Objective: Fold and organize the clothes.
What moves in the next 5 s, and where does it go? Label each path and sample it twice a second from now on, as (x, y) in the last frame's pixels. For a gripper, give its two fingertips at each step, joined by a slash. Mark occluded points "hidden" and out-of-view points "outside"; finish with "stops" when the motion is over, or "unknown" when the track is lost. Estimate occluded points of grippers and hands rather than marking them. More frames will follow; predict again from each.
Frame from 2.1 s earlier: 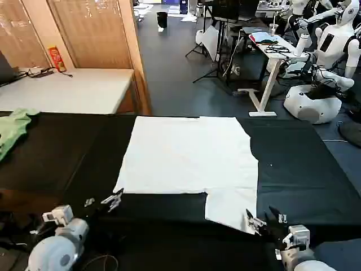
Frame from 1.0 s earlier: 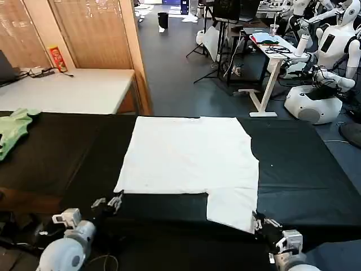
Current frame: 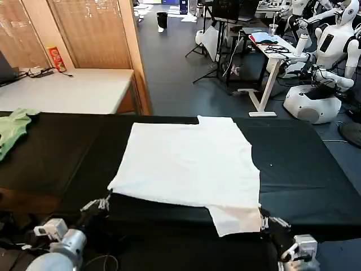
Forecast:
white T-shirt: (192, 169) (190, 160) (188, 152) (188, 152) (188, 152) (188, 155) (188, 161) (188, 176) stops
left gripper: (111, 190)/(112, 189) (115, 172)/(117, 171) (118, 158)/(121, 157) (113, 156)/(127, 155) (107, 167)/(130, 168) (109, 174)/(123, 174) (109, 183)/(112, 182) (100, 204)/(103, 203) (72, 199)/(105, 205) (91, 148)/(117, 150) (111, 139)/(128, 139)
right gripper: (259, 207)/(261, 207) (253, 178)/(255, 178) (245, 158)/(248, 158) (239, 158)/(250, 156) (239, 178)/(260, 174) (246, 185)/(256, 184) (255, 194)/(258, 194) (260, 213)/(262, 213) (248, 211)/(272, 206) (243, 150)/(266, 148) (229, 132)/(244, 131)

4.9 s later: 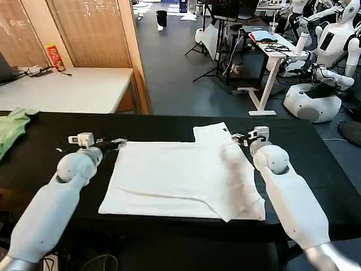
white T-shirt: (187, 177) (187, 177) (186, 176) (185, 175) (184, 174) (183, 180) (182, 185) stops
left gripper: (109, 138)/(128, 138) (118, 142)/(129, 142) (118, 142)/(126, 141) (117, 141)/(122, 140) (117, 140)/(119, 139) (112, 154)/(114, 154) (107, 169)/(110, 168) (104, 173)/(111, 172) (104, 170)/(117, 170) (103, 167)/(123, 168) (112, 168)/(119, 167)
right gripper: (231, 133)/(246, 131) (223, 129)/(234, 129) (225, 130)/(233, 130) (228, 131)/(233, 130) (230, 132)/(232, 131) (234, 151)/(237, 150) (239, 171)/(242, 170) (241, 174)/(247, 174) (240, 168)/(252, 167) (239, 161)/(257, 160) (239, 161)/(247, 160)

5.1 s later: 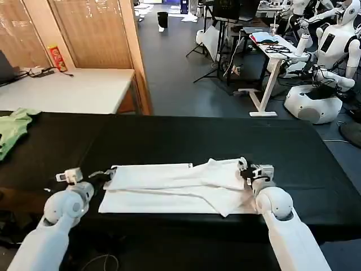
white T-shirt: (182, 188) (182, 186) (182, 185) (182, 183) (182, 183) (170, 182) (151, 180) (148, 180) (160, 180) (169, 181) (169, 181)
left gripper: (115, 168)/(117, 167) (109, 168)/(119, 168) (103, 167)/(121, 168) (100, 168)/(121, 170) (107, 174)/(120, 174) (100, 173)/(107, 172) (82, 168)/(86, 167) (96, 169)/(99, 169) (145, 170)/(148, 169) (186, 169)/(189, 168) (198, 169)/(208, 169)
right gripper: (239, 161)/(244, 161) (238, 162)/(249, 161) (238, 163)/(254, 162) (237, 164)/(259, 162) (239, 165)/(263, 163) (241, 164)/(264, 162) (242, 164)/(265, 161) (243, 165)/(267, 162) (244, 167)/(268, 165) (244, 169)/(269, 167) (237, 171)/(261, 168)

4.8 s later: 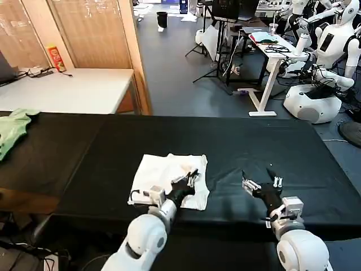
white T-shirt: (169, 181) (169, 181) (170, 181) (171, 181) (171, 181) (171, 181) (171, 181) (163, 180) (120, 173) (108, 157) (150, 172)
left gripper: (195, 170)/(198, 169) (202, 167)/(224, 170) (166, 159)/(190, 164) (143, 157)/(167, 161) (138, 163)/(160, 164) (132, 170)/(152, 168) (140, 172)/(147, 170) (132, 170)/(135, 169) (90, 158)/(93, 156) (107, 148)/(111, 147) (178, 167)/(182, 165)
right gripper: (243, 170)/(267, 168) (228, 173)/(252, 168) (206, 175)/(228, 168) (196, 174)/(216, 167) (202, 169)/(224, 163) (209, 163)/(231, 159) (211, 162)/(233, 159) (216, 164)/(237, 159) (218, 163)/(240, 158) (219, 164)/(240, 160) (214, 172)/(236, 167)

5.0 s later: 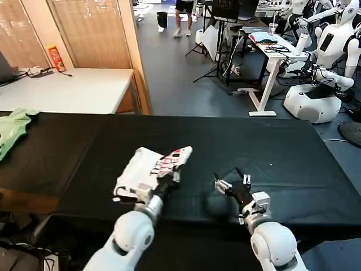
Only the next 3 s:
white T-shirt: (150, 172) (166, 178) (166, 178) (174, 178) (182, 178) stops
left gripper: (178, 167)/(182, 165) (171, 155)/(193, 163) (156, 152)/(178, 160) (144, 155)/(169, 162) (133, 158)/(159, 163) (117, 172)/(148, 175) (107, 183)/(141, 184)
right gripper: (214, 172)/(236, 167) (202, 180)/(223, 177) (192, 180)/(209, 180) (205, 178)/(224, 174) (217, 175)/(238, 168) (233, 184)/(258, 179) (243, 191)/(270, 187)

